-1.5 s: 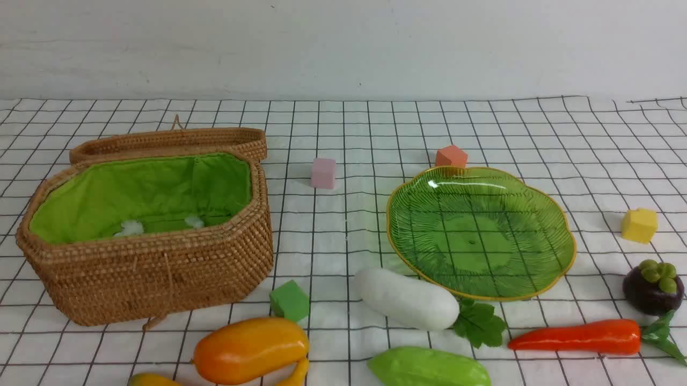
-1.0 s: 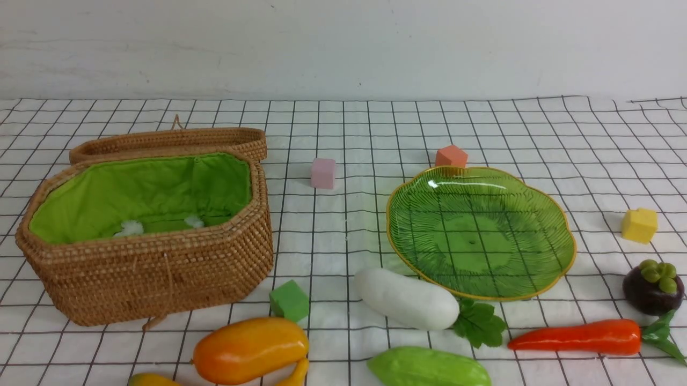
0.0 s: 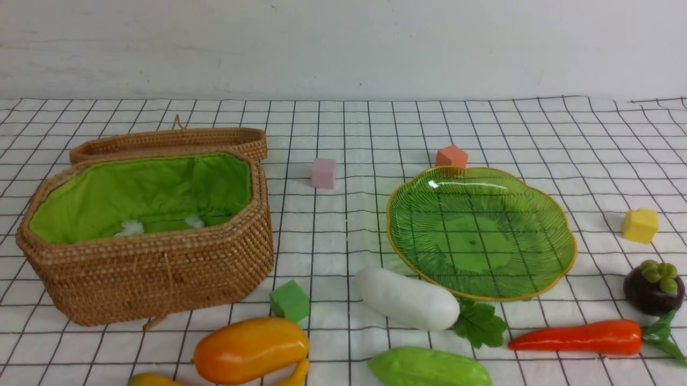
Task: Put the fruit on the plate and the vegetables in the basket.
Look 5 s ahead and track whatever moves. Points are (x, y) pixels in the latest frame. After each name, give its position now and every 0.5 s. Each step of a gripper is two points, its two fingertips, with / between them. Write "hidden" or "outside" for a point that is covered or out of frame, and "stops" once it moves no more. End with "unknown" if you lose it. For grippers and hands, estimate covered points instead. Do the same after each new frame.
dark purple mangosteen: (654, 287) (654, 287) (654, 287) (654, 287) (654, 287) (645, 219) (505, 202) (500, 218) stops
orange-red carrot with leaves: (597, 338) (597, 338) (597, 338) (597, 338) (597, 338) (597, 338) (597, 338) (597, 338) (597, 338) (595, 343) (585, 283)
robot's right gripper: outside outside outside (671, 220)/outside (633, 277)/outside (621, 212)/(668, 225) (490, 201)/(525, 202) (511, 209)/(553, 204) (599, 328)/(610, 293) (606, 377)/(611, 339) (611, 319)/(613, 288)

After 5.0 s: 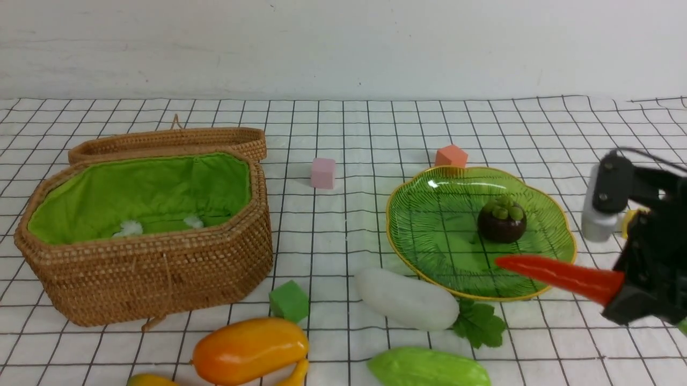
orange-red carrot with leaves: (585, 283) (441, 263) (296, 242) (180, 226) stops
light green gourd: (429, 369) (429, 369) (429, 369) (429, 369) (429, 369) (401, 334) (257, 161) (181, 136) hidden hidden hidden
robot's right gripper: (611, 319)/(613, 288) (260, 156)/(277, 124) (182, 169)/(206, 140) (260, 116)/(293, 82) (459, 357)/(468, 308) outside/(452, 373) (328, 259)/(345, 229) (140, 154)/(168, 130) (177, 189)/(218, 154) (338, 222)/(367, 196) (378, 300)/(404, 270)

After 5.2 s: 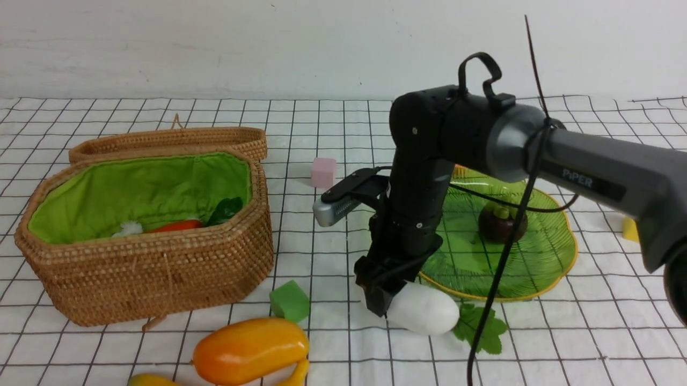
white radish with leaves: (426, 309) (278, 228) (130, 148) (130, 168) (152, 204) (155, 209) stops
robot's right gripper: (375, 311)/(401, 282) (339, 273)/(362, 250) (81, 125)/(117, 89) (81, 184)/(121, 133) (429, 26)/(429, 26) outside outside outside outside stops

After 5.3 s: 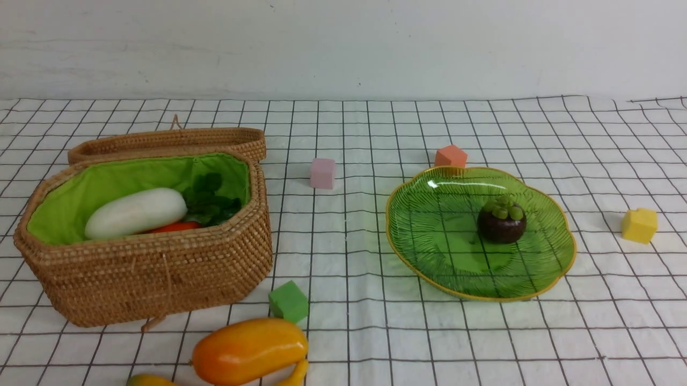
orange mango: (251, 350) (251, 350) (251, 350) (251, 350) (251, 347) (269, 319) (360, 247) (451, 205) (457, 235) stops
robot's left gripper: outside outside (83, 236)/(113, 238) (221, 331)/(243, 353) (231, 319)/(264, 365) (238, 312)/(266, 352) (377, 210)/(408, 246) (439, 205)/(483, 210) (431, 210)/(482, 223) (242, 193)/(282, 232) (253, 361)/outside

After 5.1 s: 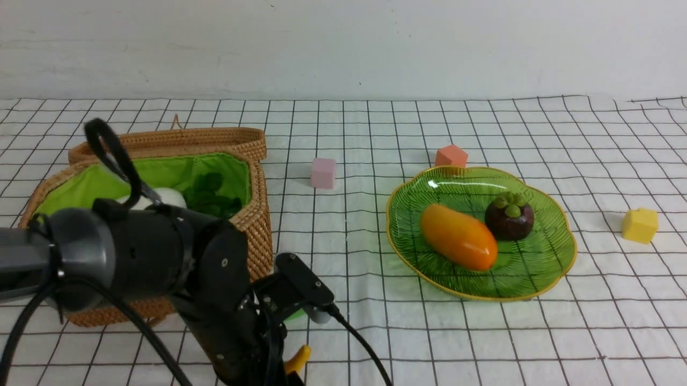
yellow banana: (229, 382) (324, 322) (420, 263) (460, 243) (461, 250) (463, 257) stops
robot's left gripper: (259, 376)/outside outside (370, 257)/(393, 267) (429, 205)/(452, 201) (387, 185)/(441, 184) outside outside outside outside outside outside

